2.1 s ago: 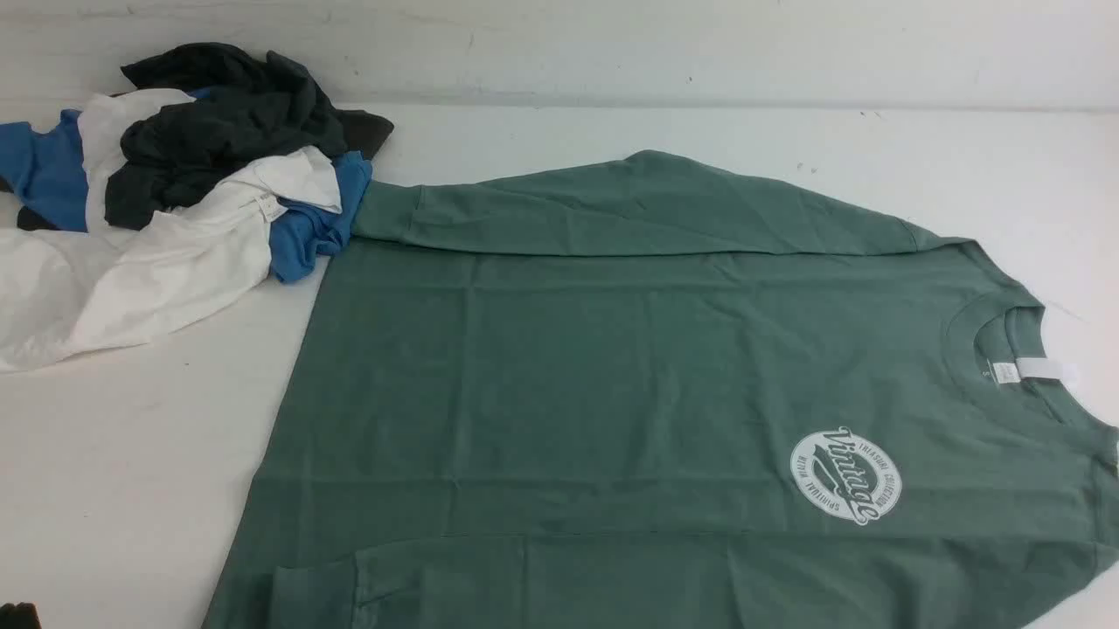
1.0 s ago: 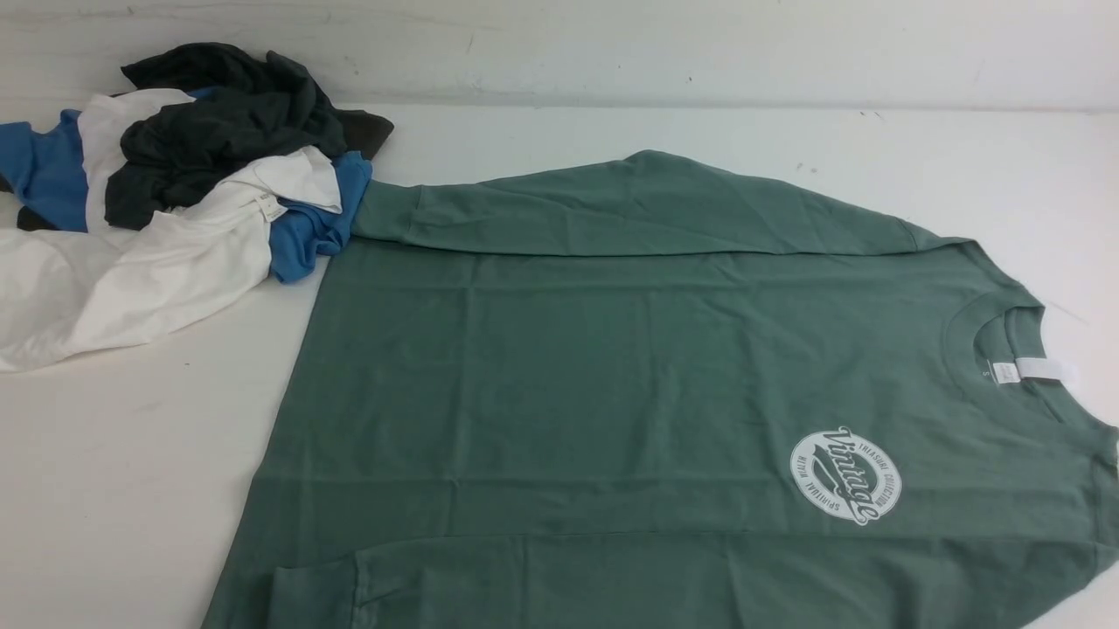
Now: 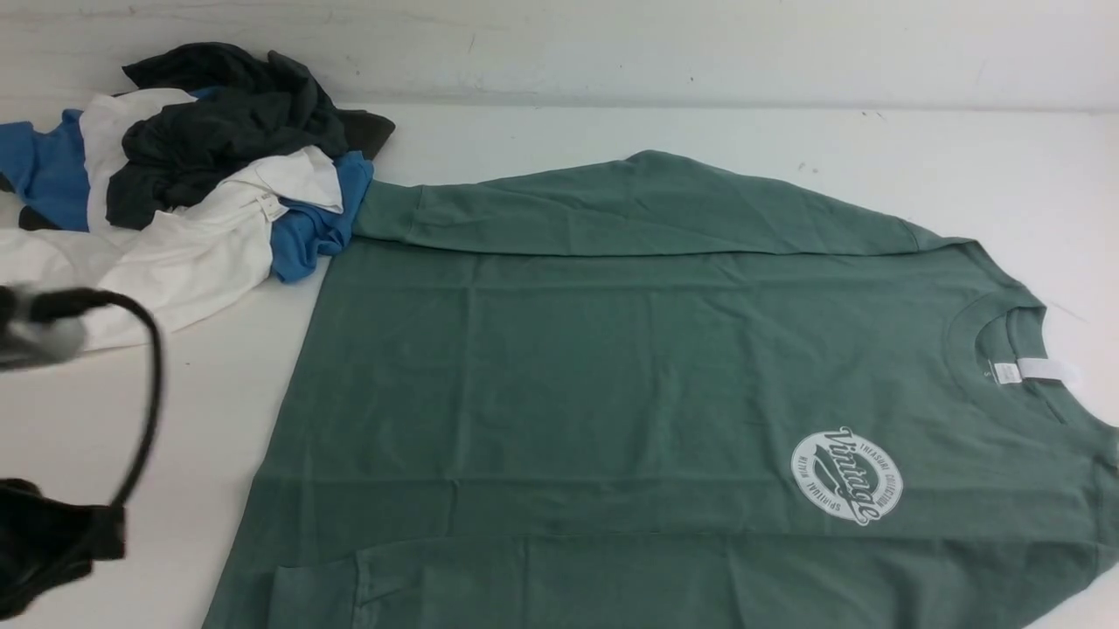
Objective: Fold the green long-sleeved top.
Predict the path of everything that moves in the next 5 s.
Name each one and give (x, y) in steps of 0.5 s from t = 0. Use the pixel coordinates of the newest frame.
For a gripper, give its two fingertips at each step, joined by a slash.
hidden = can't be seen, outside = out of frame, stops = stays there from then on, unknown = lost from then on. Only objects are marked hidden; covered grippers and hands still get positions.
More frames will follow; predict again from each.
green long-sleeved top: (650, 419) (650, 419) (650, 419) (650, 419) (649, 418) (633, 407) (633, 407) (633, 407) (633, 407) (671, 433) (703, 458)
robot's left gripper: (65, 544)/(65, 544) (269, 594)/(269, 594) (266, 570)/(299, 575) (289, 585)/(318, 588) (369, 411)/(375, 412) (367, 202)/(373, 204) (373, 259)/(378, 261) (322, 244)/(351, 256) (331, 278)/(331, 278) (325, 356)/(325, 356) (330, 351)/(330, 351)
robot's right gripper: outside outside (1108, 516)/(1108, 516) (1101, 517)/(1101, 517) (1098, 516)/(1098, 516) (1095, 515)/(1096, 515) (1074, 518)/(1074, 518) (894, 597)/(908, 584) (773, 624)/(817, 581) outside outside

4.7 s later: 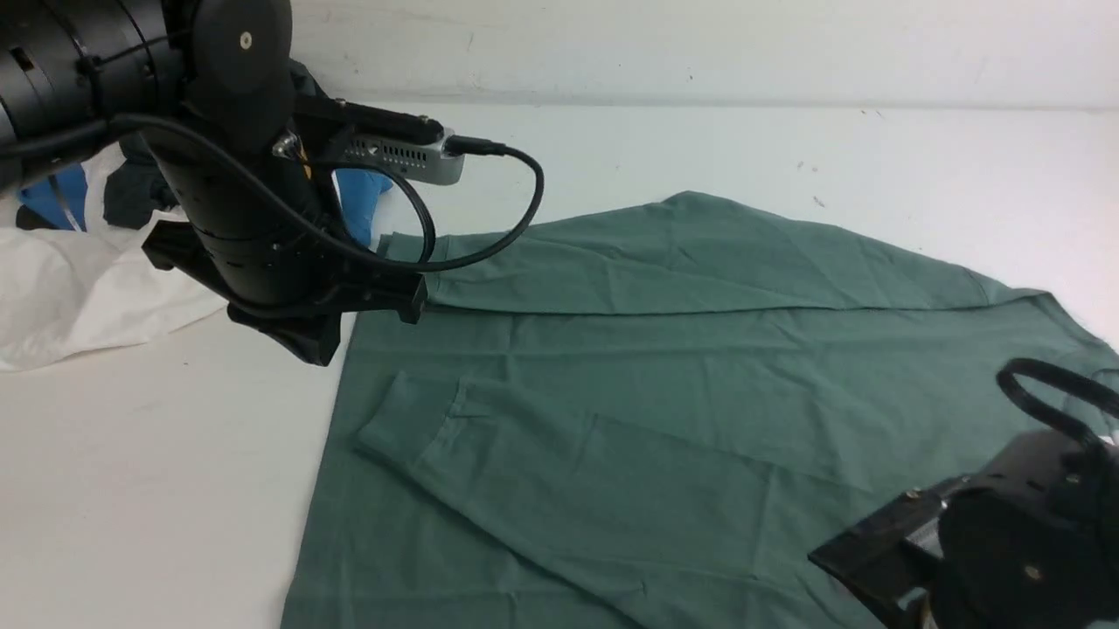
green long-sleeved top: (696, 451) (707, 463) (712, 468) (712, 468) (712, 468) (710, 465) (713, 476) (713, 482) stops
robot's left gripper: (321, 348)/(321, 348) (326, 341)/(326, 341) (375, 258)/(411, 261) (373, 298)/(423, 299) (393, 299)/(423, 300) (427, 237)/(428, 237) (429, 244)/(431, 244) (401, 420)/(403, 420) (367, 502)/(368, 502) (352, 502)/(382, 508) outside
robot's right gripper: outside outside outside outside outside (979, 616)/(1029, 590) outside outside outside outside (1044, 505)/(1047, 504)

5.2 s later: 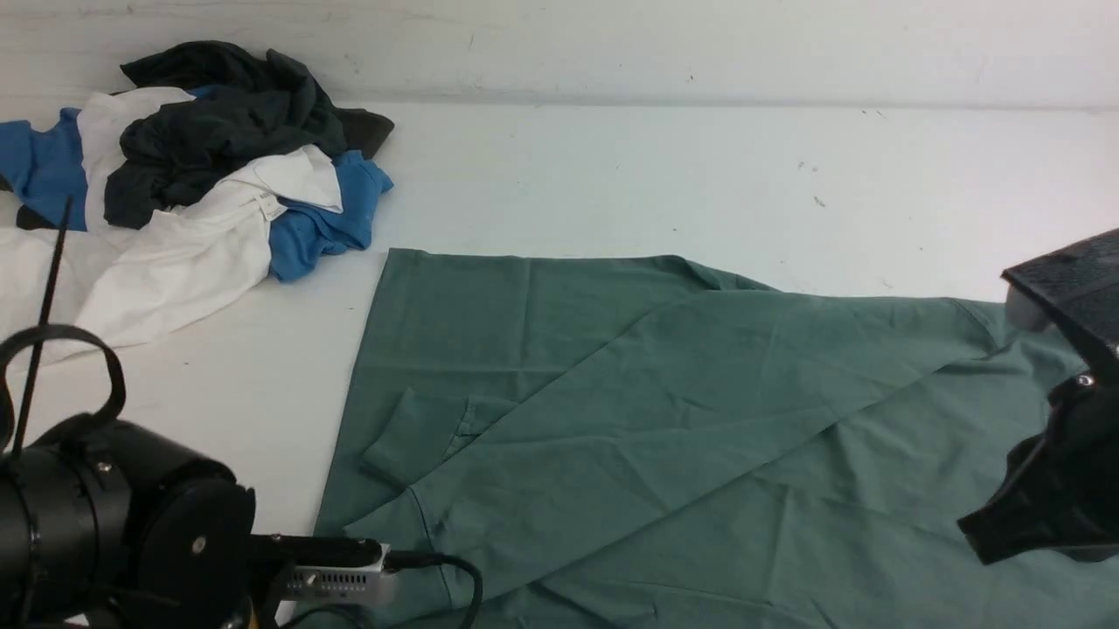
green long-sleeved top: (713, 487) (713, 487) (707, 492) (701, 496) (698, 498) (692, 493) (706, 395) (671, 339) (675, 355) stops
robot's left gripper: outside outside outside outside outside outside (272, 252)/(277, 250) (331, 200)/(335, 199) (320, 217)/(345, 211) (367, 197)/(374, 197) (458, 346)/(458, 346)
robot's right gripper: (1009, 522)/(1011, 520) (999, 524)/(1001, 523) (995, 539)/(998, 538) outside outside outside (907, 313)/(910, 310) (794, 236)/(796, 234) (757, 240)/(781, 225) (837, 237)/(876, 217) (1071, 276)/(1079, 277)

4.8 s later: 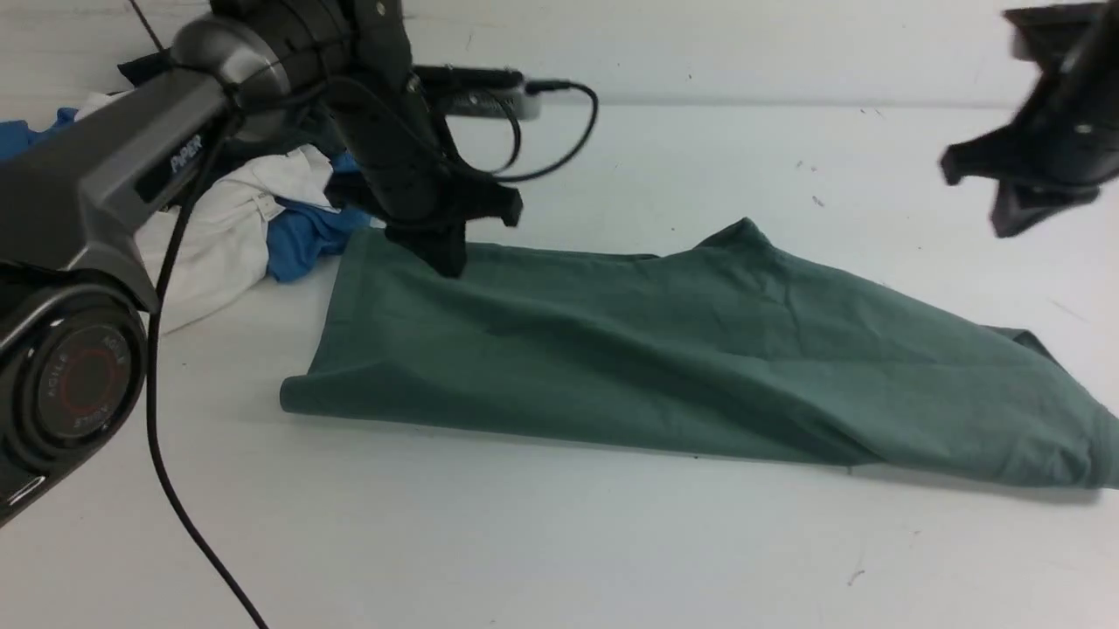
green long-sleeved top: (675, 355) (675, 355) (675, 355) (679, 353) (685, 353) (689, 353) (689, 353) (689, 353) (742, 361) (796, 370) (734, 351)
robot's left gripper: (455, 269)/(455, 269) (424, 380)/(424, 380) (422, 386)/(422, 386) (422, 385)/(422, 385) (422, 385)/(422, 385) (423, 378)/(423, 378) (352, 297)/(352, 297) (293, 344)/(293, 344) (293, 344)/(293, 344) (274, 315)/(274, 315) (286, 306)/(286, 306)
robot's right gripper: (998, 228)/(1000, 228) (1021, 336)/(1070, 338) (975, 350)/(1029, 350) (1005, 356)/(1007, 356) (1025, 306)/(1027, 306) (1041, 296)/(1090, 293) outside (1063, 379)/outside (1046, 416)/(1069, 422) outside (973, 164)/(981, 165)

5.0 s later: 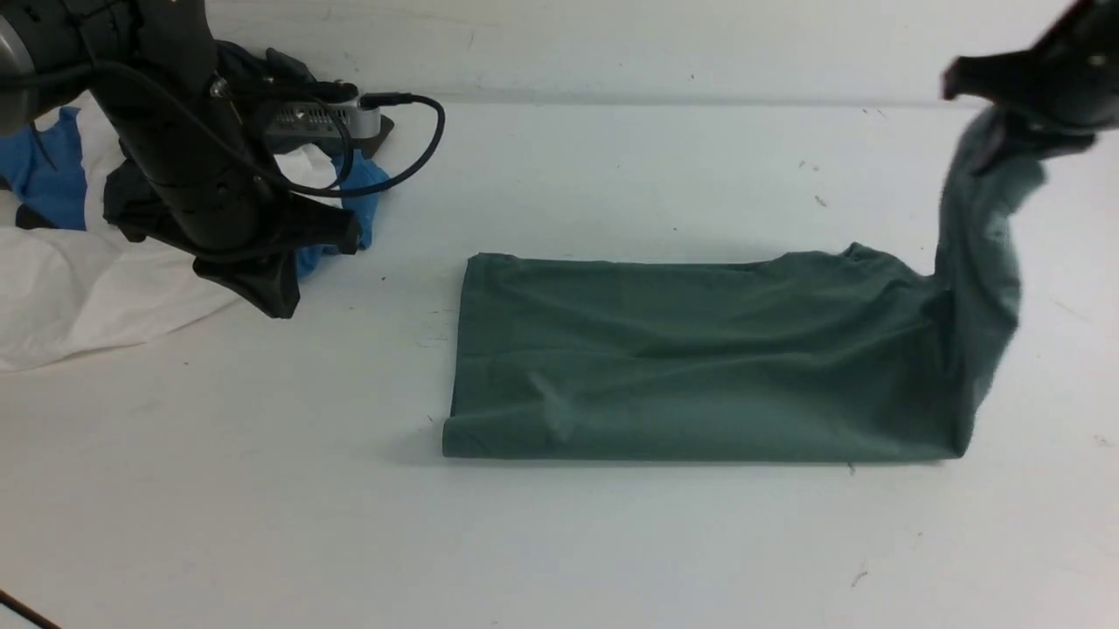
green long-sleeved top: (734, 351) (664, 358) (594, 365) (591, 367) (587, 367) (582, 367) stops
robot's left gripper: (286, 306)/(286, 306) (297, 307)/(297, 307) (298, 307)/(298, 307) (298, 307)/(298, 307) (379, 327)/(379, 327) (434, 417)/(434, 417) (425, 307)/(425, 307) (466, 267)/(475, 268) (476, 308)/(511, 319) (501, 279)/(503, 280) (473, 251)/(475, 251)
robot's right gripper: (973, 164)/(981, 165) (620, 193)/(628, 194) (483, 282)/(492, 285) (404, 302)/(460, 321) (675, 234)/(676, 234) (732, 441)/(732, 441) (751, 455)/(751, 455) (751, 455)/(751, 455) (751, 455)/(751, 455) (747, 456)/(747, 456) (740, 459)/(740, 459)

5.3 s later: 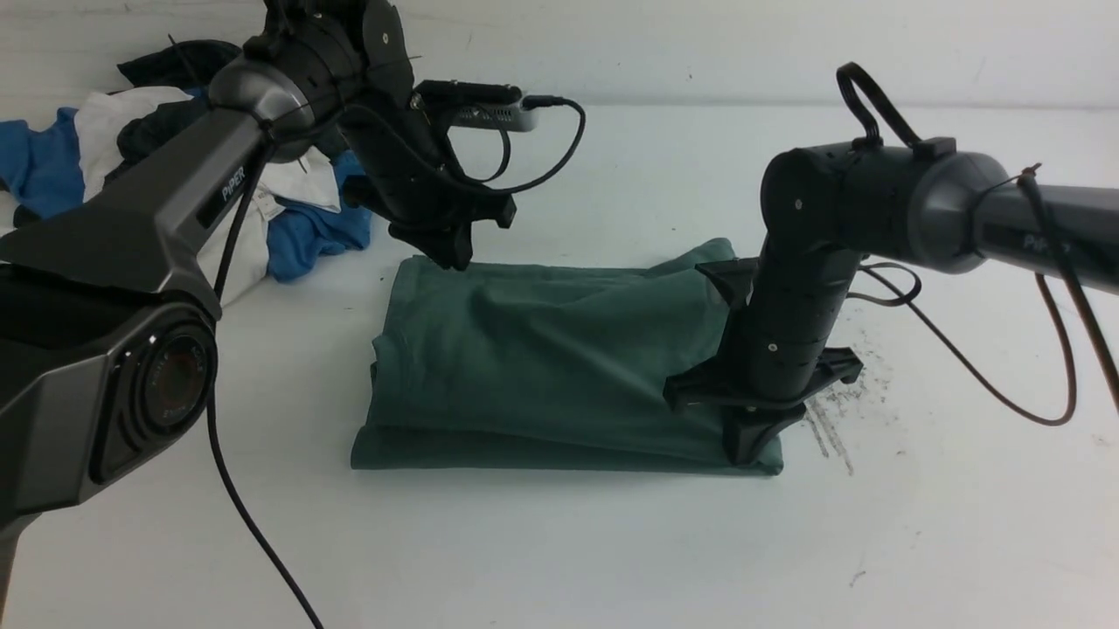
robot's left gripper: (453, 260)/(463, 262) (499, 229)/(533, 235) (559, 278)/(588, 294) (573, 313)/(582, 319) (573, 258)/(573, 258) (542, 261)/(542, 261) (496, 215)/(522, 227) (464, 220)/(464, 220) (395, 437)/(395, 437) (376, 372)/(376, 372) (171, 165)/(171, 165)
robot's right gripper: (738, 458)/(738, 458) (736, 459)/(736, 459) (734, 459)/(734, 459) (733, 460)/(733, 460) (732, 460)/(732, 460) (721, 456)/(721, 456) (728, 418)/(728, 418) (720, 323)/(720, 323) (668, 322)/(668, 322) (721, 251)/(721, 251) (1013, 92)/(1013, 92)

